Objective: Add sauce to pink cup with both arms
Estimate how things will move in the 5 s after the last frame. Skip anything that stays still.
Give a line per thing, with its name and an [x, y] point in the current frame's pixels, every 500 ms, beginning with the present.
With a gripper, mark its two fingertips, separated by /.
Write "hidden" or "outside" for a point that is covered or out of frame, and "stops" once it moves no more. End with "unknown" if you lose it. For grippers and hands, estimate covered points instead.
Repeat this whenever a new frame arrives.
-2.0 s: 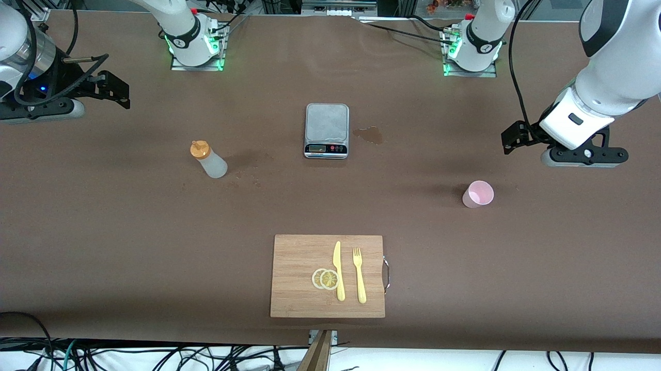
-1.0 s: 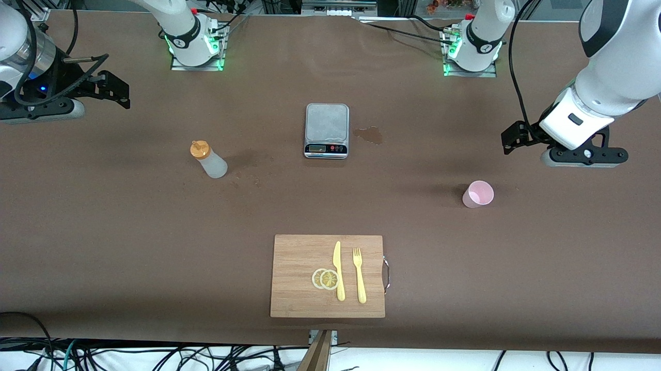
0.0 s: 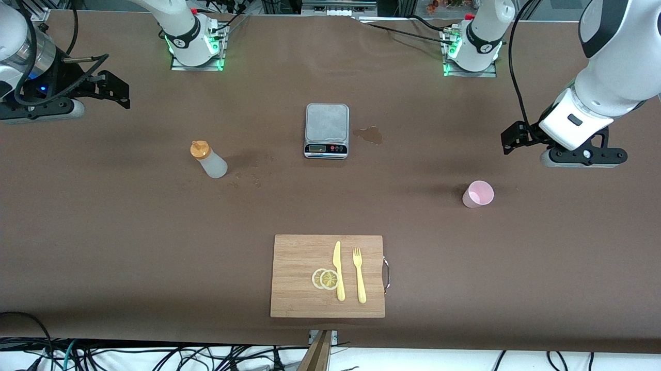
pink cup: [478, 194] [478, 194] [478, 194] [478, 194] [478, 194] [478, 194] [478, 194] [477, 194] [476, 194] [455, 182] [424, 164]
robot's left gripper: [507, 150]/[546, 151] [507, 150]/[546, 151] [506, 150]/[546, 151] [505, 150]/[545, 151] [504, 150]/[543, 151] [501, 170]/[536, 173] [487, 196]/[517, 202] [473, 191]/[499, 197] [480, 194]/[490, 196] [486, 195]/[487, 196] [433, 166]/[434, 166]

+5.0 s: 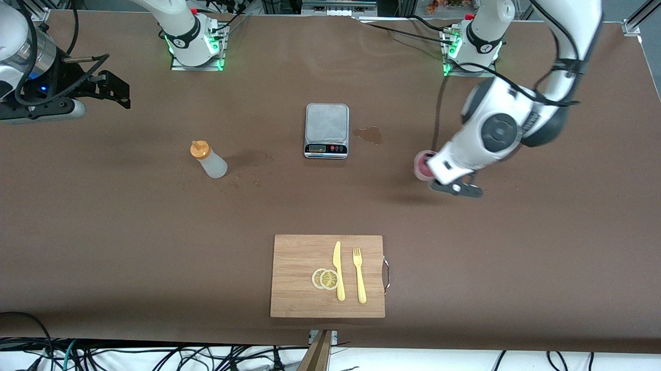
pink cup: [428, 166] [360, 128] [324, 111] hidden hidden [327, 117] stops
robot's left gripper: [438, 168]/[439, 168] [364, 125]/[366, 125] [334, 115]/[335, 115] [330, 119]/[341, 118] [331, 106]/[360, 102] [374, 124]/[408, 121] [441, 137]/[480, 139] [519, 139]/[559, 137] [528, 135]/[567, 133] [523, 133]/[563, 132] [523, 133]/[562, 132]
robot's right gripper: [84, 109]/[127, 105] [84, 109]/[127, 105] [83, 109]/[126, 105] [82, 109]/[125, 106] [86, 105]/[129, 100] [96, 105]/[137, 89] [126, 119]/[154, 90] [142, 149]/[152, 116] [167, 162]/[164, 130] [175, 166]/[168, 138] [193, 169]/[187, 144]

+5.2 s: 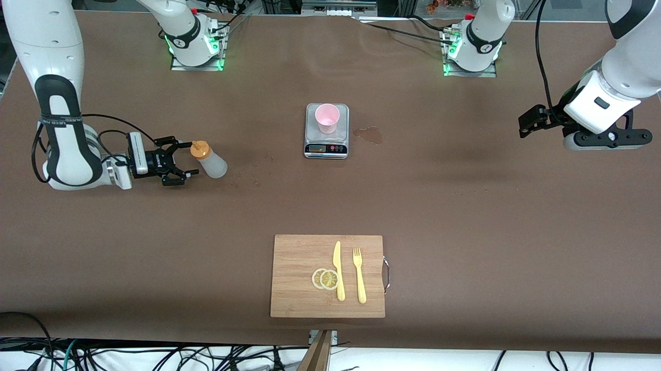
sauce bottle with orange cap: [210, 160] [210, 160] [213, 158] [212, 158] [223, 157] [234, 156] [248, 149] [257, 137] [272, 126] [280, 119] [283, 115]
robot's right gripper: [198, 170]/[192, 145] [216, 167]/[209, 144] [225, 165]/[218, 141] [227, 158]/[223, 145] [238, 152]/[235, 145] [249, 155]/[246, 149] [262, 150]/[260, 144] [266, 137]/[265, 131] [279, 130]/[278, 124] [283, 123]/[282, 117] [286, 117]/[285, 111]

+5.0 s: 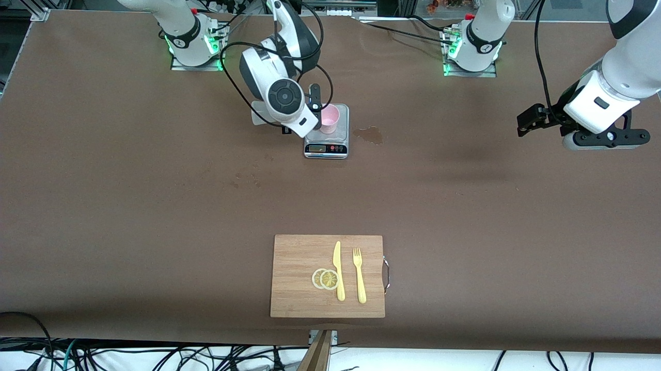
sauce bottle with orange cap: [283, 115] [287, 112] [286, 112] [285, 113] [286, 113] [281, 117] [250, 132] [197, 153] [185, 174] [202, 183] [214, 185]
robot's right gripper: [286, 117]/[285, 111] [286, 116]/[286, 110] [284, 118]/[284, 112] [284, 120]/[284, 113] [286, 119]/[286, 113] [286, 120]/[286, 113] [257, 135]/[256, 128] [212, 154]/[210, 147] [202, 171]/[200, 165] [217, 179]/[215, 174] [230, 182]/[228, 176]

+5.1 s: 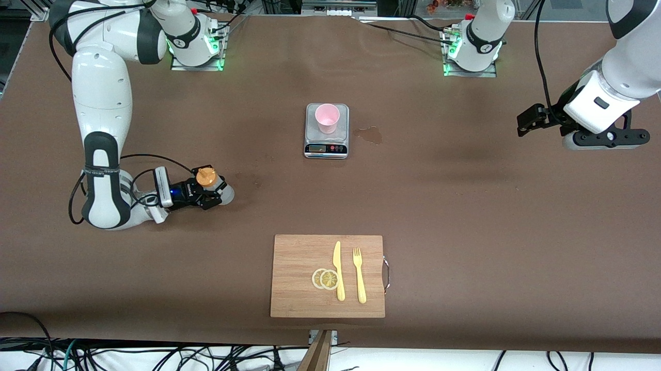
robot's right gripper: [230, 182]/[229, 176] [232, 188]/[228, 173] [220, 200]/[214, 176] [190, 202]/[180, 178] [143, 193]/[136, 162] [112, 169]/[115, 133] [94, 153]/[115, 122] [86, 132]/[121, 112] [51, 124]/[94, 108] [53, 112]/[97, 103] [51, 111]/[95, 102]

